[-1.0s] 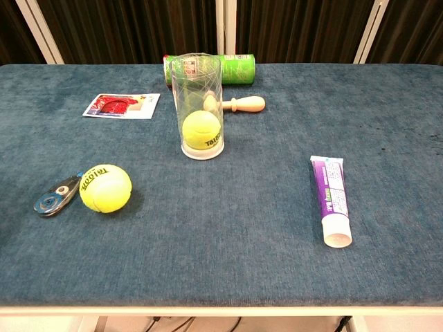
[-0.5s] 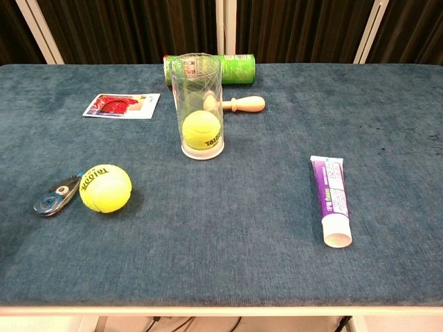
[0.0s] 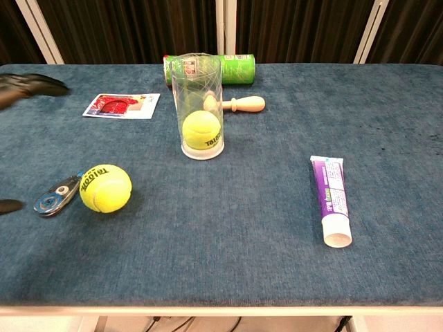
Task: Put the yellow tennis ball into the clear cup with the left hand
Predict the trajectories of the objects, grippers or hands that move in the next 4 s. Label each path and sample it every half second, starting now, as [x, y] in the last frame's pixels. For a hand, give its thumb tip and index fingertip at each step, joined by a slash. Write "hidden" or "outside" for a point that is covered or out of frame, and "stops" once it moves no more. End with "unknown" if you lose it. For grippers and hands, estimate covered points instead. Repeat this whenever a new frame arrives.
yellow tennis ball: [106, 188] [106, 188] [106, 188] [104, 160] [111, 51] [169, 26] [196, 72] [202, 97] [198, 96]
left robot hand: [22, 204]/[69, 91] [98, 216]/[140, 131] [107, 215]/[137, 167] [108, 189]/[131, 144] [118, 84]/[133, 32] [172, 57]/[182, 9] [181, 62]/[188, 0] [112, 47]/[121, 0] outside

